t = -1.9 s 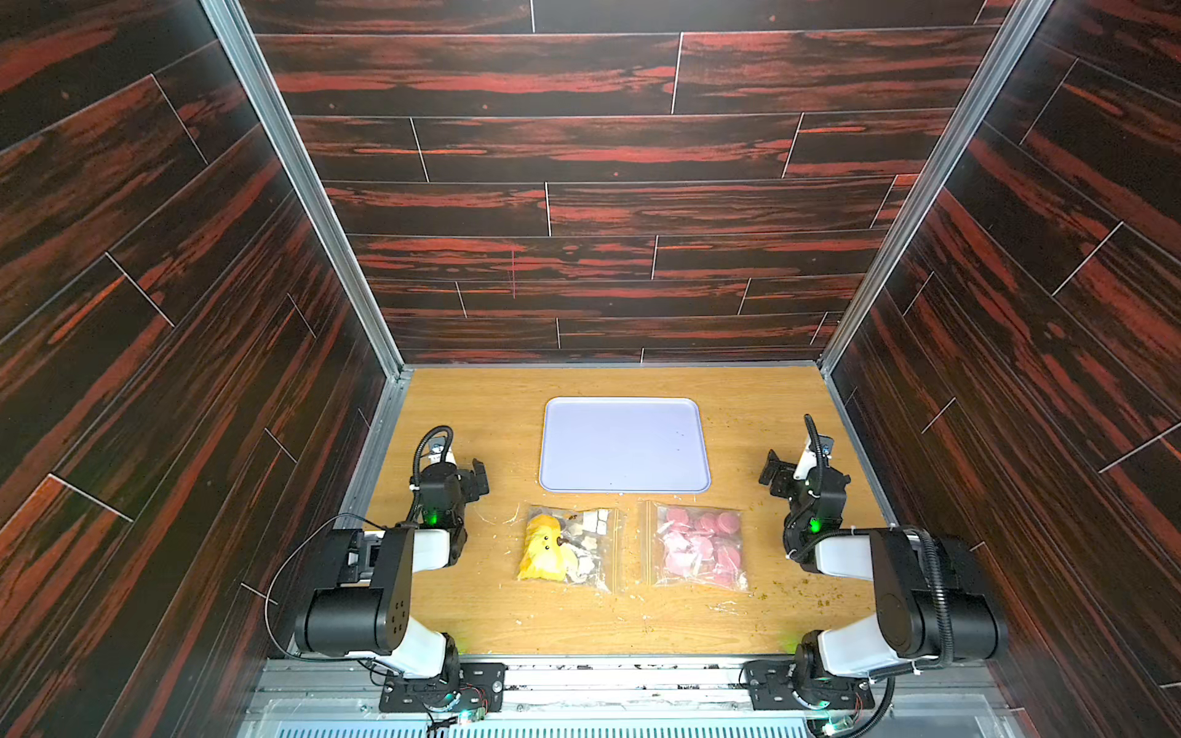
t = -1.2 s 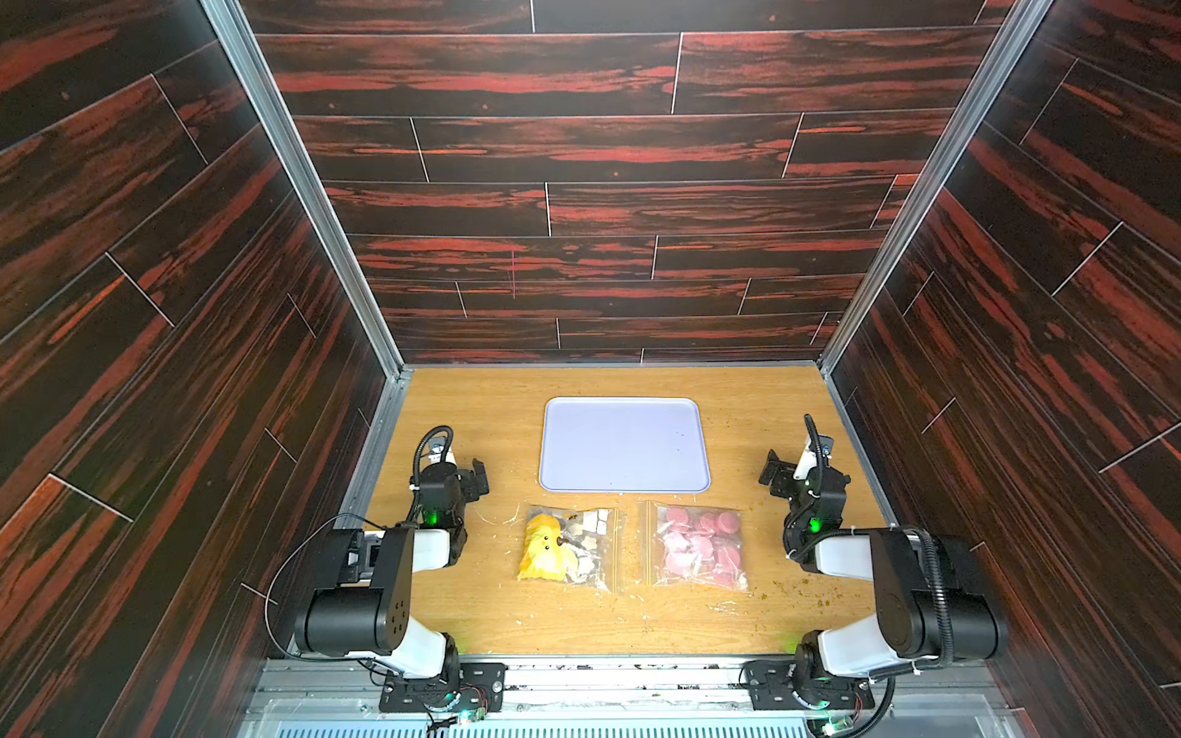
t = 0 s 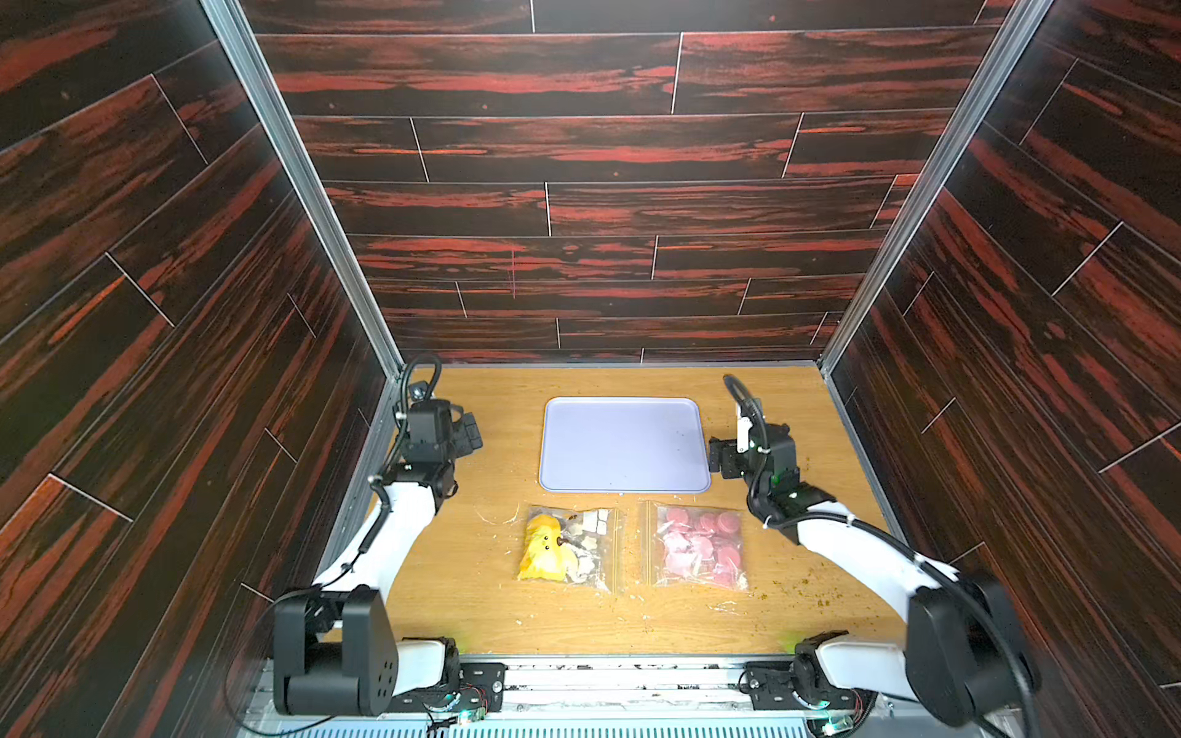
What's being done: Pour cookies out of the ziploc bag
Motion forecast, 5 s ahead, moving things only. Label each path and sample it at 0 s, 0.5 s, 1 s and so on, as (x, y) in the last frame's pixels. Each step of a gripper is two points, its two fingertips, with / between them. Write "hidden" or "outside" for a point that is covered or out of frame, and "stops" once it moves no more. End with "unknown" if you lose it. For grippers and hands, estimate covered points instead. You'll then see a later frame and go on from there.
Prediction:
ziploc bag of pink cookies: (696, 546) (696, 546) (696, 546) (696, 546) (696, 546) (696, 546) (696, 546) (696, 546) (694, 545) (691, 542) (667, 530)
robot's left gripper: (422, 436)/(467, 422) (460, 464)/(508, 456) (483, 494)/(528, 490) (512, 497)/(550, 491) (579, 501)/(609, 494) (620, 521)/(646, 515) (635, 531)/(658, 524) (642, 543)/(659, 536) (646, 543)/(652, 540) (650, 534)/(651, 533) (655, 494)/(656, 494)
robot's right gripper: (717, 437)/(763, 436) (663, 493)/(695, 494) (619, 539)/(643, 540) (620, 536)/(643, 539) (651, 531)/(686, 533) (697, 514)/(731, 523) (708, 514)/(739, 526) stops

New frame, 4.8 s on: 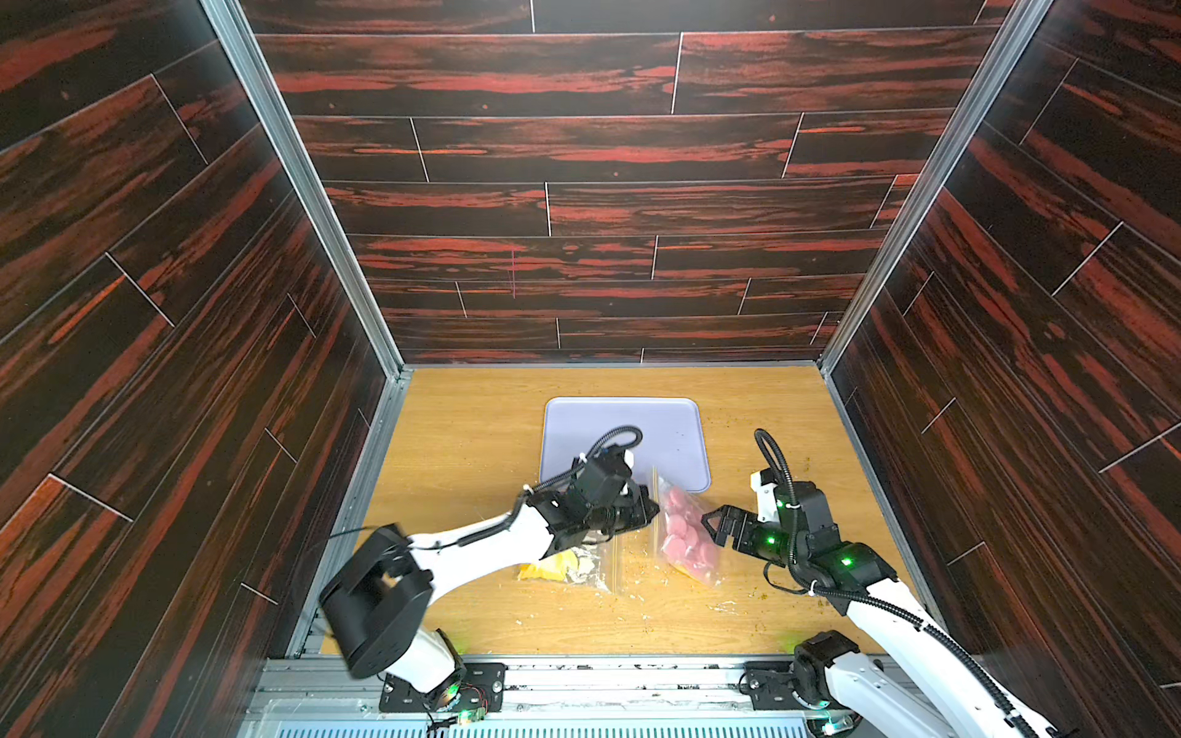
ziploc bag of pink cookies: (685, 531) (640, 527) (635, 526) (640, 526) (643, 527) (637, 531) stops
robot's left gripper: (656, 508)/(657, 508) (647, 496)/(648, 496) (645, 503)/(647, 503) (643, 503)/(648, 502) (634, 498)/(656, 493) (630, 494)/(653, 490) (618, 475)/(641, 469) (623, 471)/(646, 466) (621, 472)/(641, 467) (624, 477)/(643, 472) (612, 478)/(634, 474)
robot's right gripper: (705, 517)/(742, 529) (695, 518)/(728, 530) (679, 520)/(708, 532) (663, 519)/(690, 531) (652, 517)/(678, 527) (643, 517)/(671, 526) (642, 518)/(670, 526) (641, 516)/(669, 525) (640, 518)/(668, 526) stops

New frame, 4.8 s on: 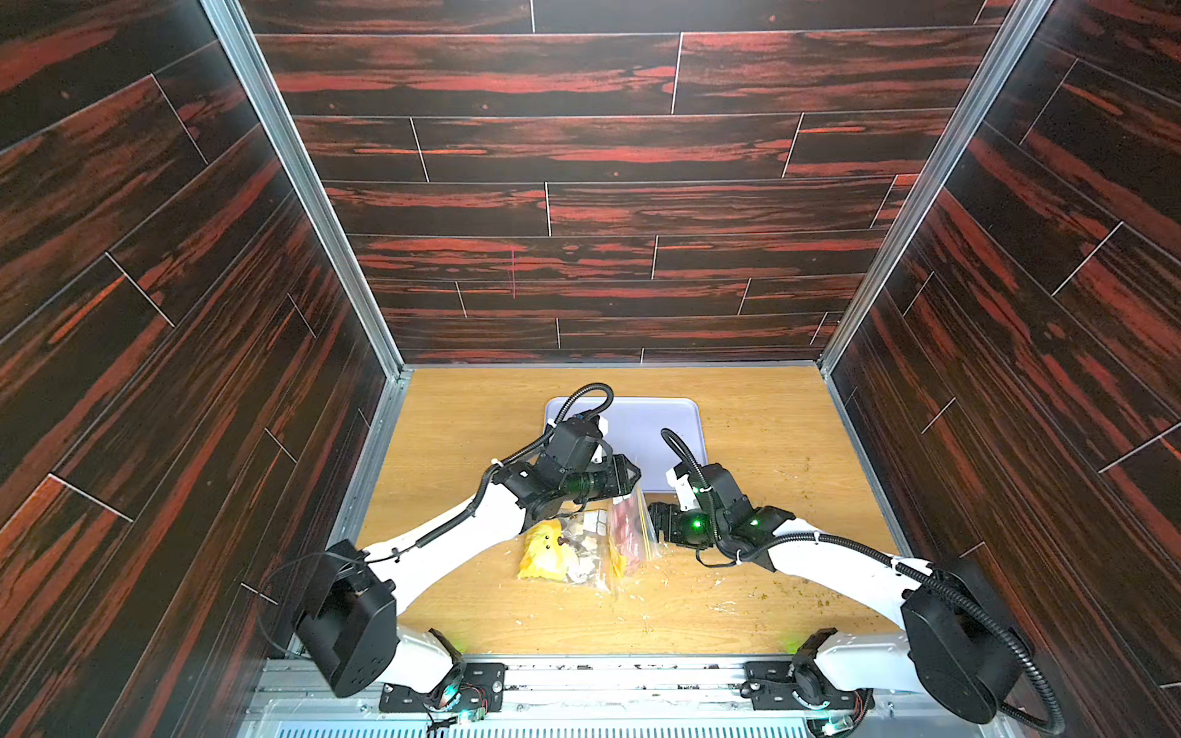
robot's left gripper: (618, 479)/(639, 474) (613, 488)/(635, 484) (621, 513)/(644, 511) (624, 518)/(644, 514) (630, 519)/(648, 515) (633, 522)/(648, 519) (636, 521)/(644, 519) stops

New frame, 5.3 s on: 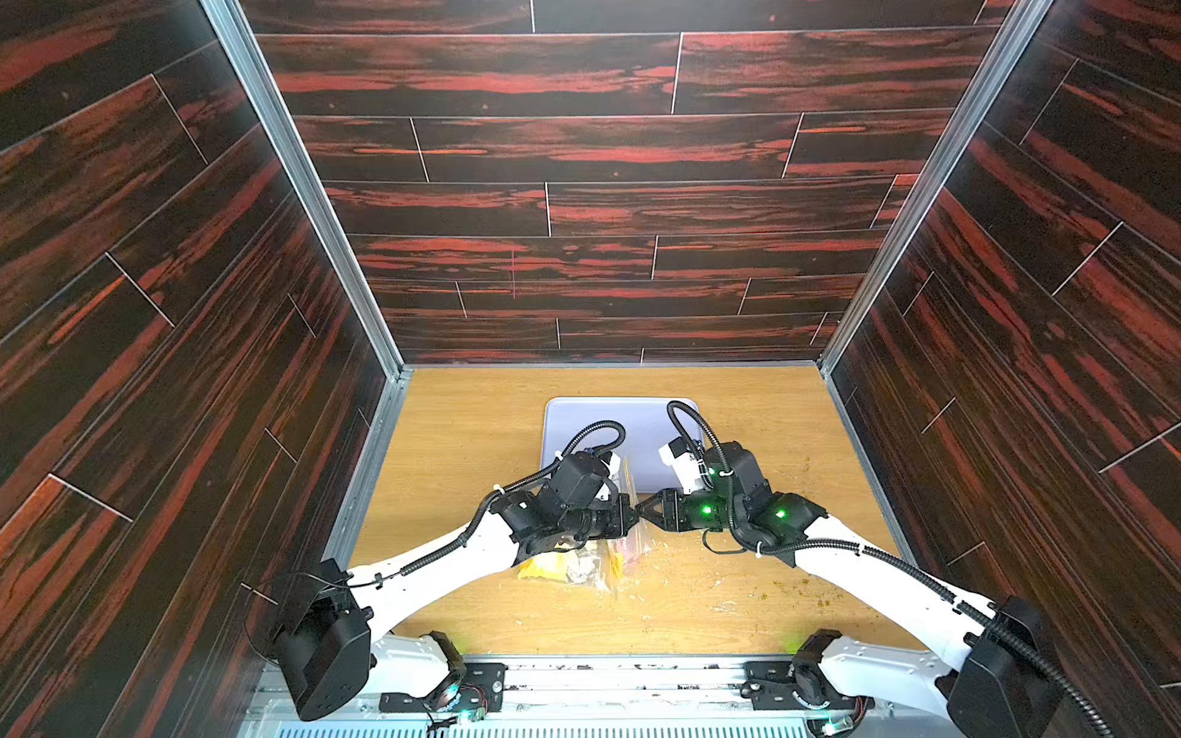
robot's left gripper: (637, 519)/(638, 519) (637, 519)/(638, 519) (638, 520)/(639, 520) (632, 520)/(640, 520) (623, 511)/(640, 510) (618, 504)/(633, 502) (617, 500)/(633, 498) (623, 503)/(637, 500) stops

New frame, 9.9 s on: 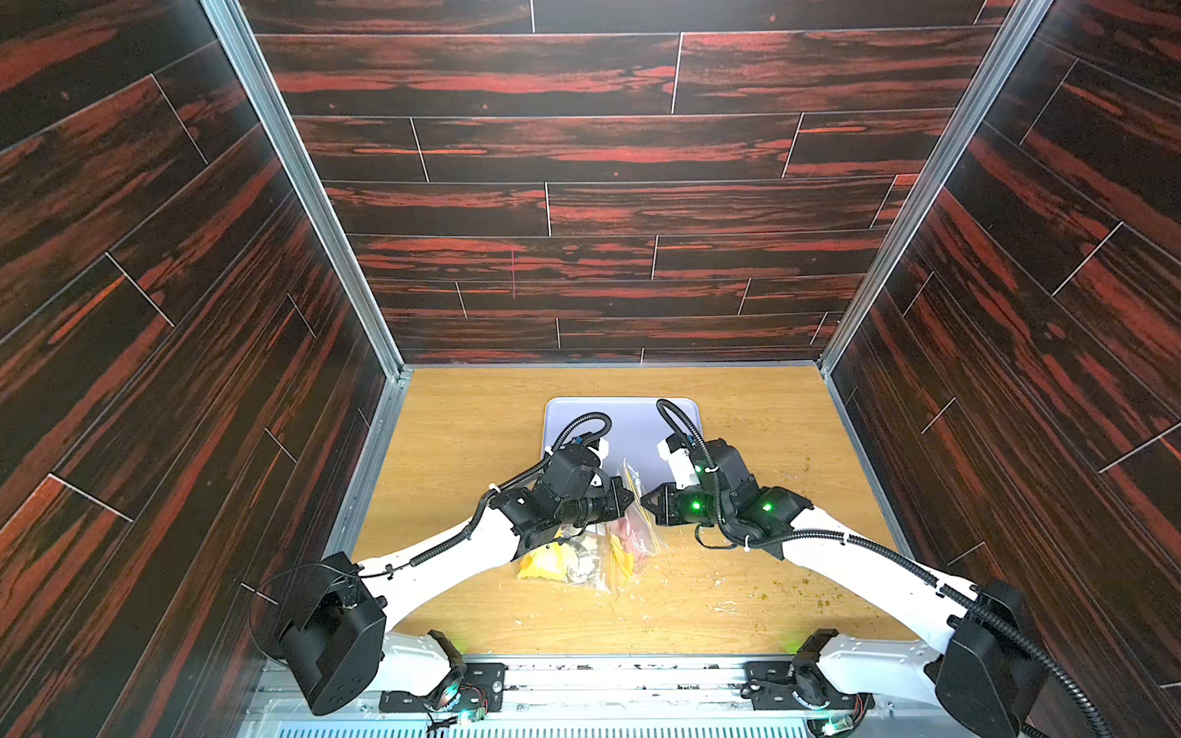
robot's right gripper: (643, 496)/(643, 496) (654, 494)/(654, 494) (658, 493)/(658, 493) (660, 490)/(660, 490) (656, 490)/(662, 490) (639, 491)/(656, 490) (642, 503)/(649, 502) (657, 499)/(662, 499) (656, 494)/(680, 493) (655, 489)/(683, 480) (642, 496)/(663, 486)

